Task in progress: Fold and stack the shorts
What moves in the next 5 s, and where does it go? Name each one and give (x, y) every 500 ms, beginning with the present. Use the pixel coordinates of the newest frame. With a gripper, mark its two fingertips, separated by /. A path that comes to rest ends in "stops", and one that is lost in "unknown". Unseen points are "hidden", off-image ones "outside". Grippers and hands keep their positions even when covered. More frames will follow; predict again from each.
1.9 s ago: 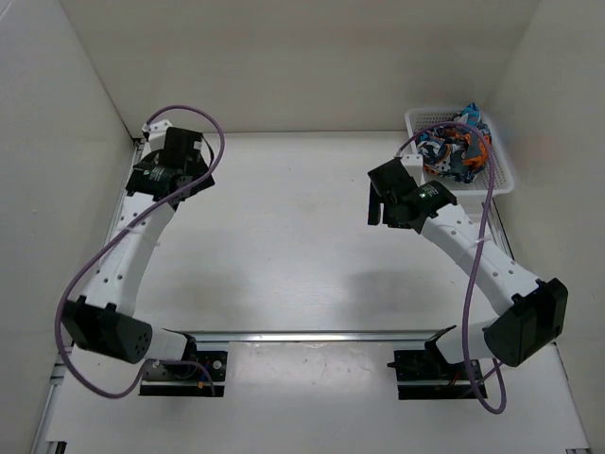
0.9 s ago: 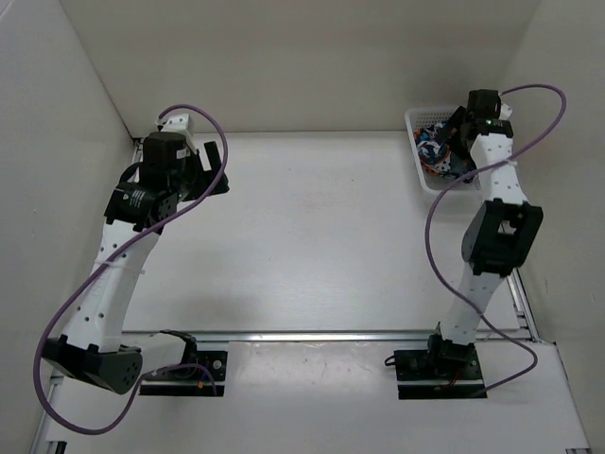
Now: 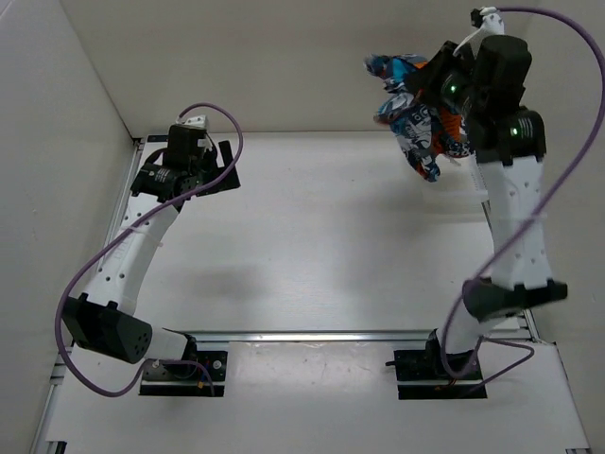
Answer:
colorful patterned shorts: (423, 113) (354, 228) (333, 238) (331, 238) (295, 233) (284, 232) (285, 228) (303, 237) (314, 230) (310, 160) (299, 215)
robot's left gripper: (204, 187)/(236, 180) (193, 182)/(227, 174) (250, 239)/(280, 236) (278, 251)/(278, 251) (218, 219)/(238, 210) (209, 282)/(233, 263) (231, 288)/(231, 288) (226, 301)/(249, 284) (252, 256)/(252, 256) (191, 131)/(191, 131) (203, 159)/(203, 159)
robot's right gripper: (409, 78)/(409, 78) (304, 260)/(333, 253) (389, 225)/(420, 236) (387, 235)/(414, 250) (380, 237)/(407, 250) (347, 250)/(373, 258) (354, 237)/(354, 237) (379, 233)/(379, 233) (387, 228)/(387, 228) (396, 142)/(396, 142) (388, 153)/(409, 157)

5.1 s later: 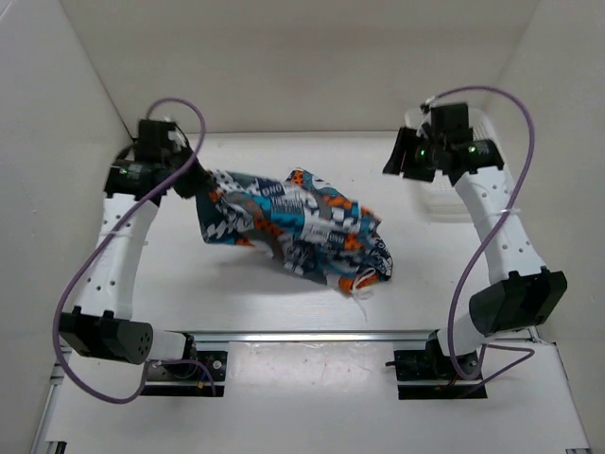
colorful patterned shorts: (297, 228) (298, 237) (298, 237) (298, 237) (298, 237) (293, 201) (285, 139) (294, 183) (299, 203) stops
robot's left gripper: (216, 184)/(216, 184) (225, 217)/(225, 217) (224, 215)/(224, 215) (222, 213)/(222, 213) (220, 213)/(220, 213) (219, 213)/(219, 213) (199, 111)/(199, 111) (205, 238)/(227, 222) (208, 276)/(228, 256) (218, 292)/(231, 278) (227, 272)/(227, 272)
robot's right gripper: (384, 171)/(402, 175) (350, 248)/(370, 254) (338, 251)/(353, 262) (337, 253)/(348, 263) (338, 260)/(351, 271) (345, 253)/(345, 253) (378, 86)/(378, 86) (377, 229)/(385, 232) (372, 249)/(391, 262) (364, 256)/(382, 271) (362, 246)/(368, 251)

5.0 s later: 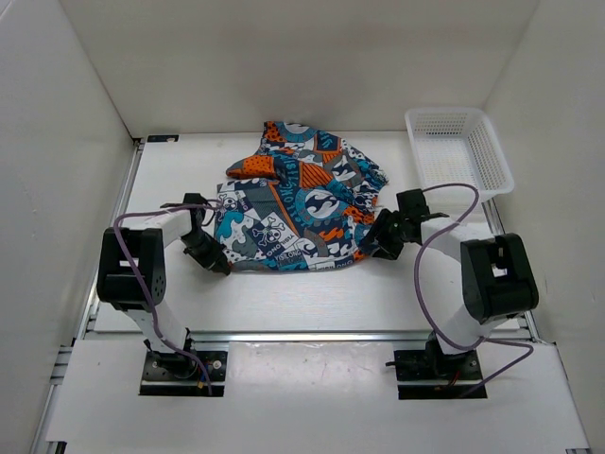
colorful patterned shorts: (299, 202) (302, 201) (318, 205) (321, 206) (321, 203) (326, 198) (317, 207) (317, 207) (316, 208) (315, 199) (311, 182)
robot's left gripper: (227, 272)/(227, 272) (226, 251)/(226, 251) (220, 200)/(220, 200) (262, 285)/(287, 277) (280, 280)/(280, 280) (271, 247)/(271, 247) (240, 283)/(267, 271) (249, 293)/(265, 275) (262, 295)/(272, 282) (258, 234)/(258, 234) (157, 174)/(157, 174)
robot's right gripper: (360, 244)/(373, 254) (372, 227)/(372, 227) (382, 196)/(382, 196) (384, 224)/(384, 224) (386, 225)/(386, 225) (386, 224)/(386, 224) (387, 227)/(387, 227) (385, 230)/(385, 230) (384, 230)/(384, 230) (390, 222)/(390, 222) (422, 159)/(422, 159)

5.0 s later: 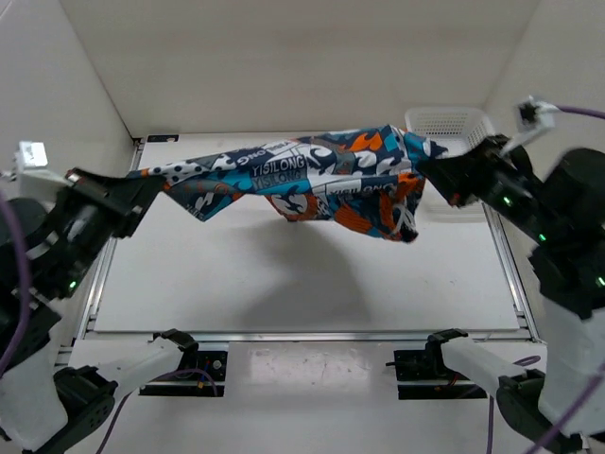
colorful patterned shorts: (312, 180) (286, 240) (284, 227) (290, 223) (291, 226) (301, 249) (308, 258) (310, 261) (304, 251) (295, 237) (293, 235)
robot's left gripper: (157, 174)/(157, 174) (132, 172)/(132, 172) (197, 129)/(197, 129) (211, 146)/(211, 146) (212, 145)/(212, 145) (251, 242)/(251, 242) (255, 305)/(262, 302) (246, 306)/(275, 296) (262, 289)/(262, 289) (220, 245)/(237, 239) (223, 253)/(224, 253)
robot's right gripper: (422, 160)/(422, 160) (420, 180)/(420, 180) (366, 167)/(366, 167) (353, 166)/(353, 166) (356, 166)/(356, 166) (381, 219)/(381, 219) (394, 241)/(401, 243) (384, 231)/(409, 240) (385, 247)/(385, 247) (367, 253)/(373, 256) (370, 248)/(378, 253)

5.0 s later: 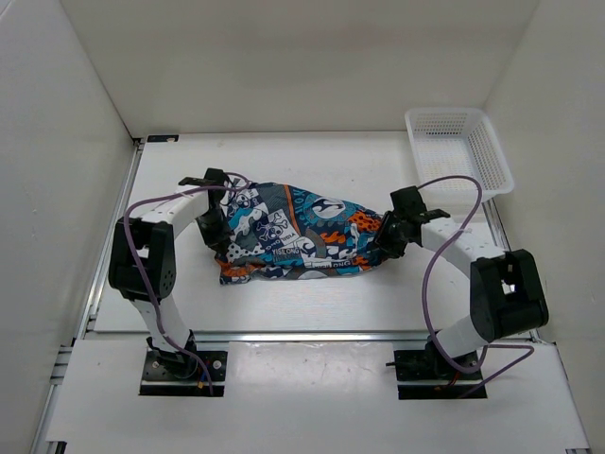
colorful patterned shorts: (293, 235) (293, 235) (297, 234) (300, 236) (301, 239) (300, 239) (301, 239) (312, 236) (311, 231) (296, 234) (292, 234)
robot's left gripper: (223, 253)/(224, 253) (223, 253)/(223, 253) (223, 237)/(223, 237) (226, 250)/(226, 250) (215, 266)/(233, 258) (214, 254)/(231, 245) (214, 253)/(231, 244) (225, 245)/(227, 244) (254, 243)/(254, 243) (257, 243)/(257, 243) (248, 241)/(248, 241)
robot's right gripper: (370, 249)/(378, 253) (374, 249)/(379, 251) (380, 242)/(380, 242) (398, 229)/(398, 229) (383, 253)/(406, 262) (378, 247)/(398, 256) (382, 253)/(382, 253) (398, 237)/(399, 238) (380, 203)/(381, 203) (304, 199)/(305, 199) (292, 212)/(293, 211)

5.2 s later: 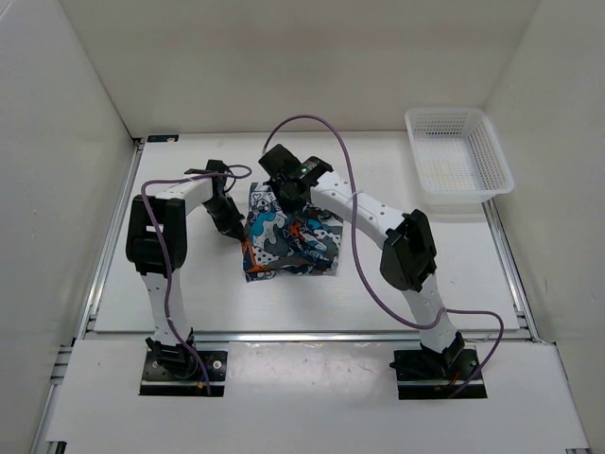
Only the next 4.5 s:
colorful patterned shorts: (291, 234) (280, 232) (280, 231) (279, 231) (268, 229) (249, 226) (246, 228) (254, 230) (286, 236) (298, 236)
robot's left gripper: (244, 240)/(244, 240) (223, 232)/(231, 226) (237, 209)/(237, 209) (263, 218)/(274, 215) (260, 205)/(260, 205) (225, 216)/(230, 214) (197, 227)/(213, 218) (198, 245)/(213, 236) (203, 219)/(220, 212) (207, 210)/(225, 204)
robot's right gripper: (290, 209)/(290, 209) (246, 221)/(264, 211) (296, 195)/(309, 192) (342, 228)/(358, 227) (344, 226)/(359, 226) (345, 234)/(362, 233) (302, 221)/(327, 219) (278, 242)/(281, 241) (327, 249)/(339, 249) (366, 211)/(398, 217)

